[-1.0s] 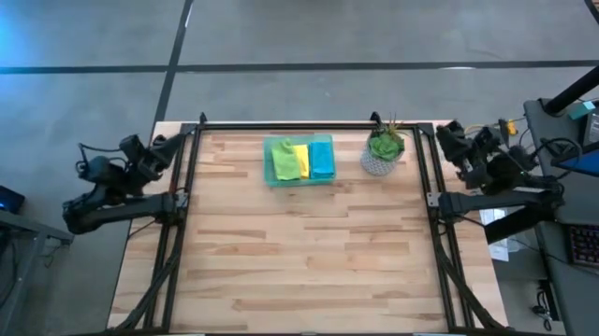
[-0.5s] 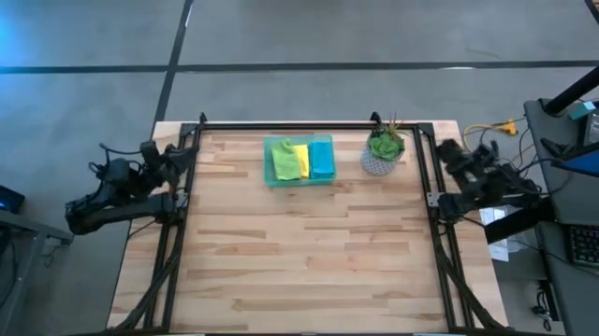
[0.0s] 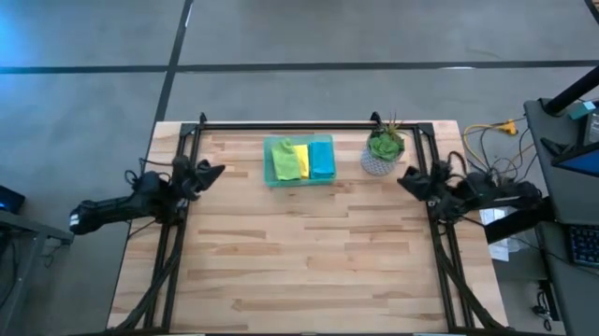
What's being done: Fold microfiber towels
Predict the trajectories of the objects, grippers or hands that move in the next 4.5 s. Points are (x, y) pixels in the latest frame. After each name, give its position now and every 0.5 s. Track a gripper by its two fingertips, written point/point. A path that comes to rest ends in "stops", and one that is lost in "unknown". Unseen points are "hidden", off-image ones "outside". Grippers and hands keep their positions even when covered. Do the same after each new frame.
robot's left gripper: (230, 169)/(230, 169) (239, 182)/(239, 182) (242, 185)/(242, 185) stops
robot's right gripper: (397, 177)/(397, 177) (378, 197)/(378, 197) stops

